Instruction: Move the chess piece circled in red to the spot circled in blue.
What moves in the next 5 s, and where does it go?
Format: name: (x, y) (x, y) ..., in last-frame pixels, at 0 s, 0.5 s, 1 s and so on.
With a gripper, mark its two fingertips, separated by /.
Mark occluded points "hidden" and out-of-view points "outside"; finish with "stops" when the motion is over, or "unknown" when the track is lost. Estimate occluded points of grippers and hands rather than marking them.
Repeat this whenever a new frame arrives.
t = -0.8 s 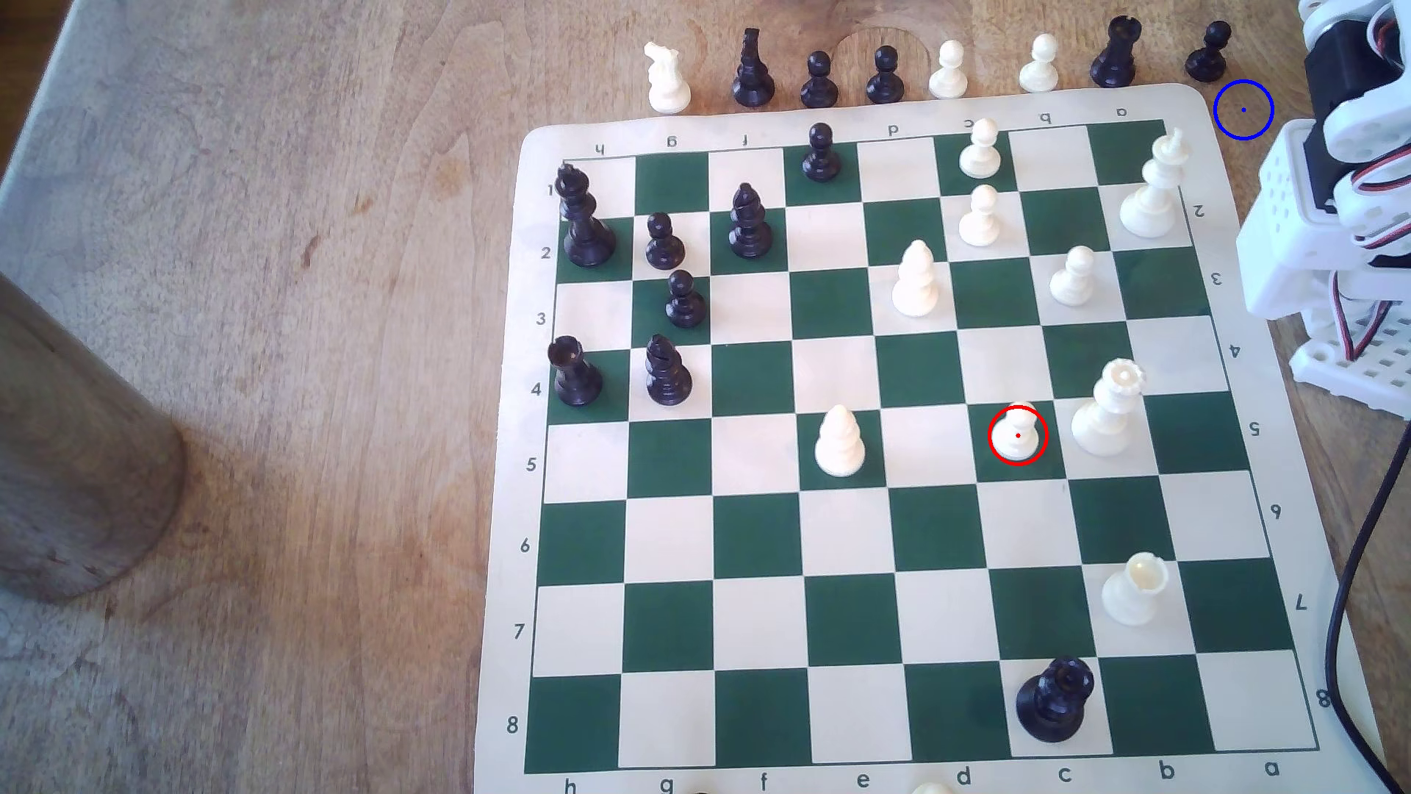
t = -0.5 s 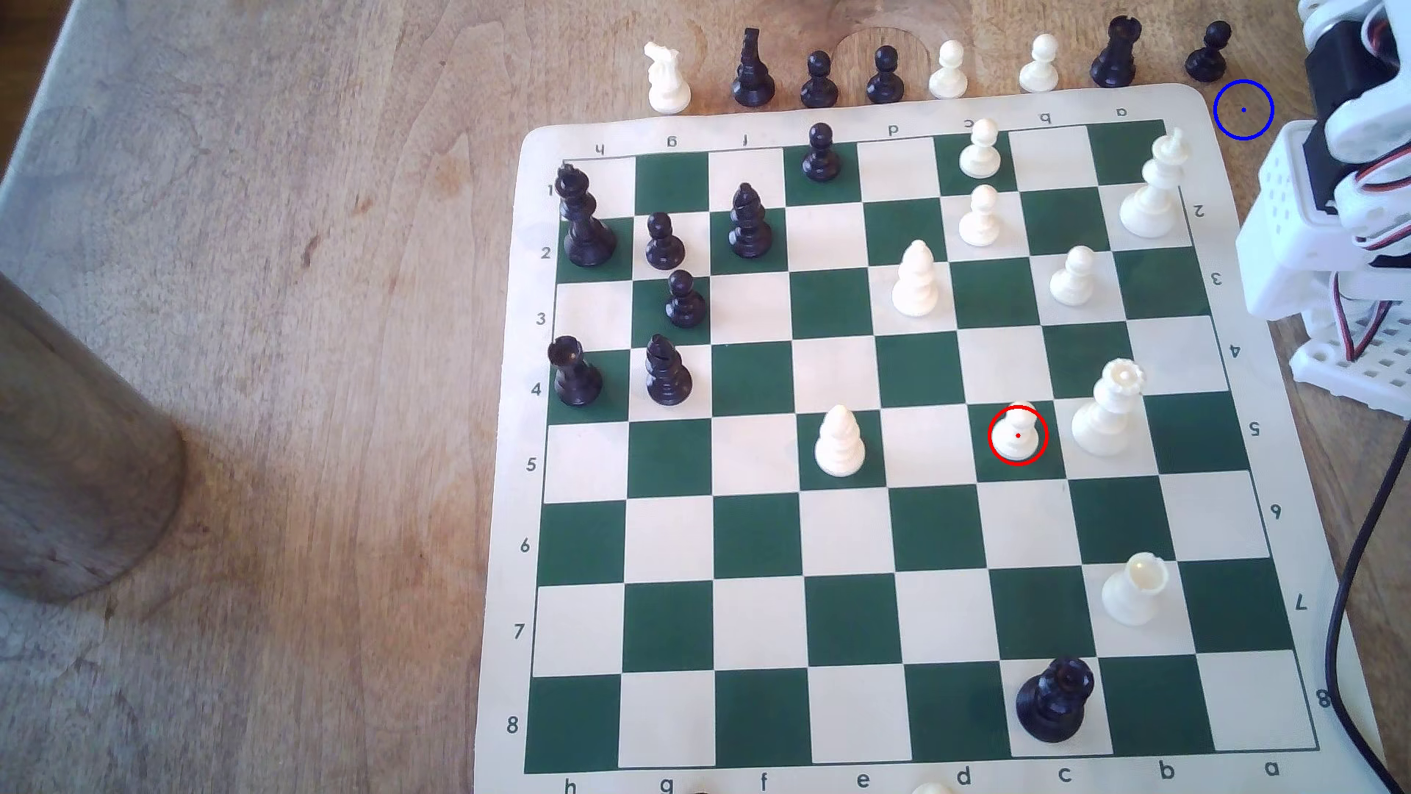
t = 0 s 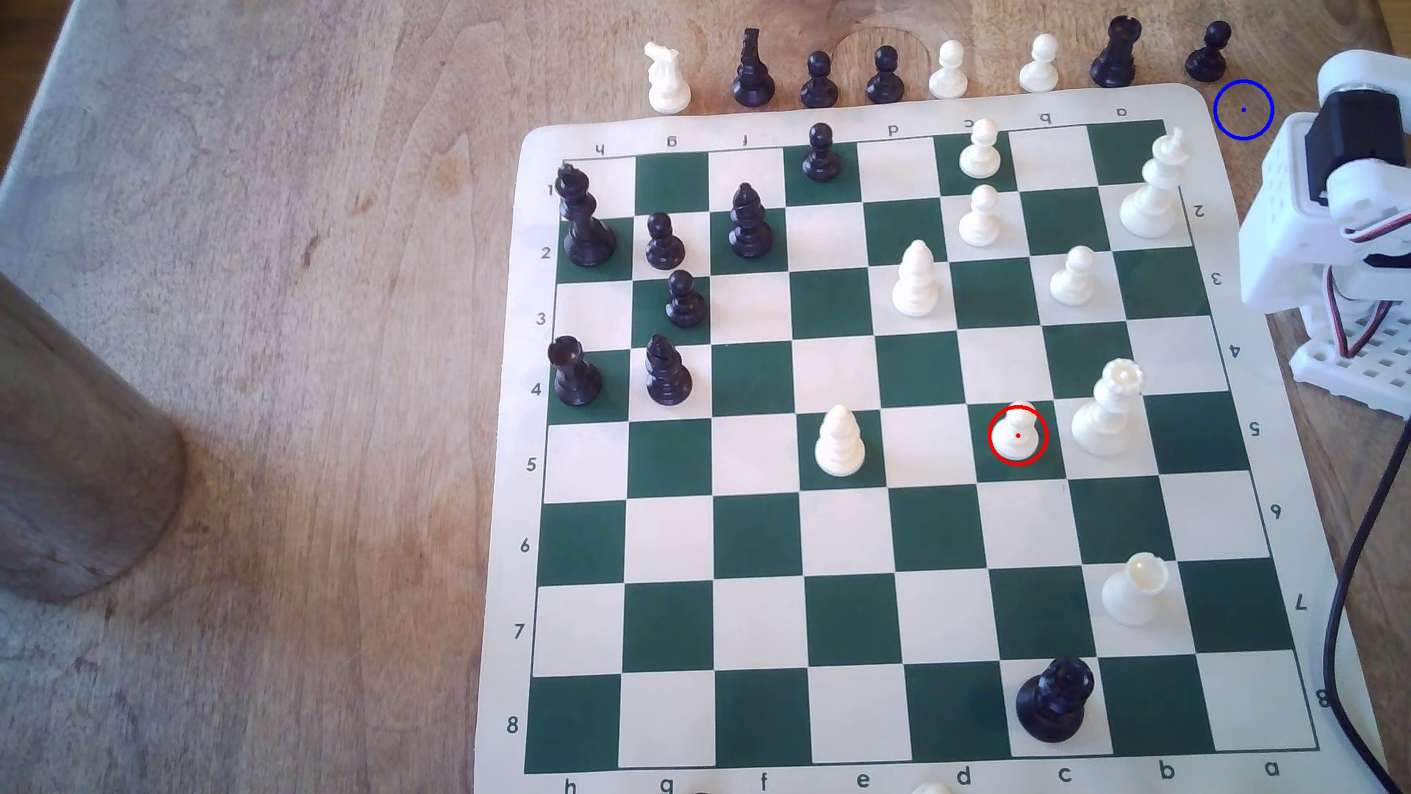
white pawn: (1014, 432) (1014, 432) (1014, 432) (1014, 432) (1014, 432) (1014, 432) (1014, 432) (1008, 420) (994, 391) (971, 254) hidden
gripper: outside outside (1045, 238)/(1055, 256) (1090, 328)/(1113, 367) (1049, 368)/(1070, 410) (1030, 399)/(1049, 441) (1007, 407)/(1024, 448) (1008, 407)/(1020, 436) (1011, 405)/(1016, 417) (962, 221)/(961, 233) outside

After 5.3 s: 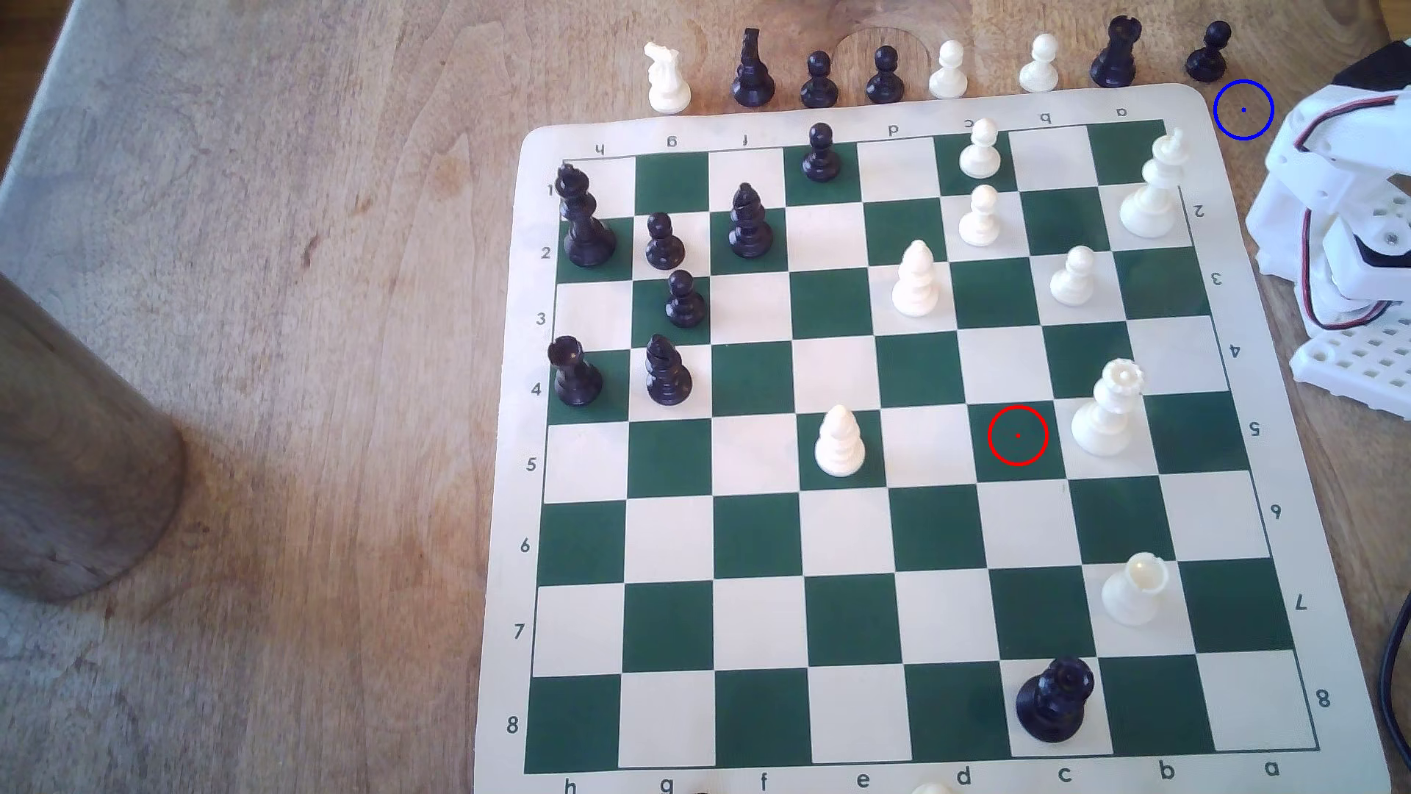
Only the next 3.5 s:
gripper: outside (1269, 8)/(1256, 13) (1260, 59)/(1247, 63) (1248, 70)/(1236, 75) (1244, 81)/(1232, 85) (1245, 81)/(1225, 89) (1266, 109)/(1234, 122) (1268, 42)/(1236, 60)

